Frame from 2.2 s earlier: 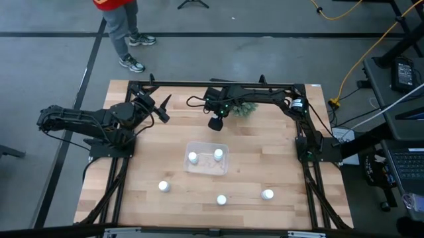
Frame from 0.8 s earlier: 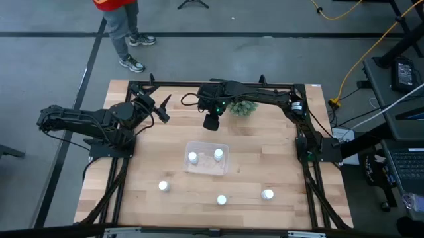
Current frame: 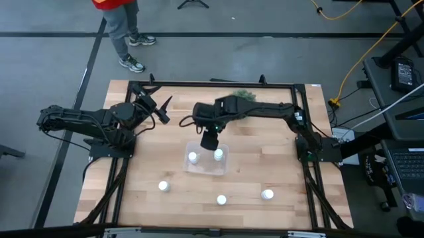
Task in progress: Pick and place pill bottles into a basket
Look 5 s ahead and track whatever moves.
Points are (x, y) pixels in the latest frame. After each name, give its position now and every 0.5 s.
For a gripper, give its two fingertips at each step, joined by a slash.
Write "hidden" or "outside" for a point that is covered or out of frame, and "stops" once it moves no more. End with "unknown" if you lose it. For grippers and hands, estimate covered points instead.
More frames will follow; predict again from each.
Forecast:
robot's right gripper: (206, 138)/(208, 131) (208, 145)/(209, 138) (204, 148)/(205, 141) (202, 154)/(204, 147) (204, 156)/(205, 150) (202, 156)/(203, 149) (202, 154)/(203, 148) (202, 155)/(204, 148) (202, 159)/(205, 148) (203, 146)/(207, 134) (211, 120)/(219, 107)

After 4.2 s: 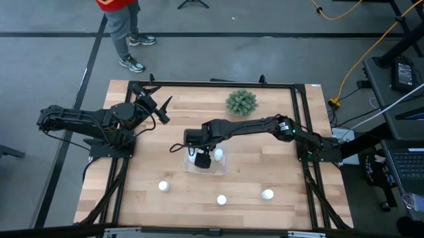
robot's left gripper: (162, 86)/(172, 95) (163, 87)/(172, 98) (157, 86)/(166, 97) (166, 114)/(165, 126) (164, 131)/(159, 142) (157, 148)/(151, 157) (154, 150)/(150, 159) (157, 156)/(153, 168) (153, 158)/(150, 170) (152, 166)/(149, 182) (164, 177)/(161, 193)
robot's right gripper: (201, 157)/(204, 145) (204, 135)/(210, 122) (219, 115)/(228, 103) (224, 105)/(230, 91) (227, 100)/(233, 85) (241, 107)/(248, 93) (240, 115)/(245, 103) (238, 116)/(243, 103) (238, 116)/(243, 103) (238, 120)/(241, 106) (239, 124)/(241, 109)

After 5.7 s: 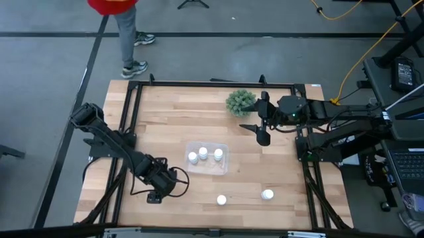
robot's left gripper: (165, 177)/(163, 193) (166, 176)/(164, 192) (166, 177)/(165, 192) (165, 181)/(165, 190) (167, 183)/(166, 190) (175, 171)/(174, 178) (184, 160)/(183, 167) (192, 154)/(191, 161) (201, 156)/(199, 163) (195, 159)/(193, 165) (194, 162)/(192, 168)
robot's right gripper: (239, 126)/(241, 111) (239, 125)/(241, 111) (239, 125)/(241, 110) (239, 124)/(241, 110) (239, 125)/(241, 110) (239, 122)/(241, 107) (243, 123)/(245, 108) (250, 121)/(252, 107) stops

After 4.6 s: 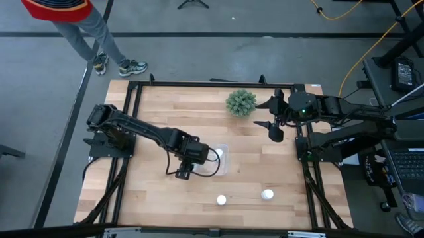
robot's left gripper: (195, 160)/(193, 166) (194, 162)/(192, 169) (195, 162)/(193, 169) (194, 162)/(193, 170) (194, 162)/(192, 171) (196, 159)/(194, 169) (199, 135)/(198, 147) (168, 100)/(173, 112) (151, 104)/(156, 114) (154, 106)/(158, 117) (155, 110)/(158, 121)
robot's right gripper: (253, 122)/(255, 108) (253, 122)/(255, 108) (253, 122)/(255, 108) (253, 122)/(255, 108) (253, 122)/(255, 108) (253, 122)/(255, 108) (253, 122)/(255, 107) (250, 119)/(252, 103) (253, 140)/(251, 124) (261, 165)/(264, 151) (257, 182)/(265, 170)

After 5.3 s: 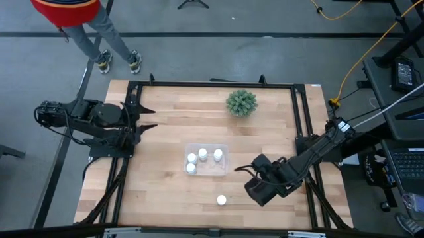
robot's right gripper: (256, 181)/(267, 173) (262, 193)/(274, 186) (263, 197)/(275, 191) (265, 197)/(277, 191) (263, 198)/(275, 193) (263, 197)/(275, 192) (264, 197)/(270, 194) (258, 195)/(264, 192) (248, 177)/(253, 172) (236, 159)/(241, 153) (225, 152)/(229, 146)

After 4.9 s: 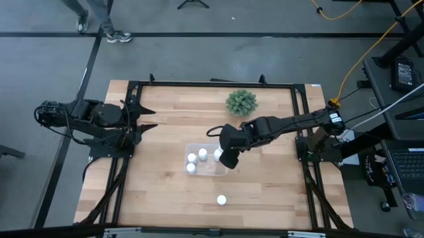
robot's right gripper: (226, 151)/(230, 145) (220, 155)/(223, 149) (213, 155)/(215, 148) (213, 160)/(216, 153) (213, 165)/(215, 158) (213, 173)/(215, 167) (215, 174)/(216, 167) (215, 176)/(217, 166) (215, 177)/(218, 167) (218, 173)/(222, 163) (217, 162)/(221, 151)

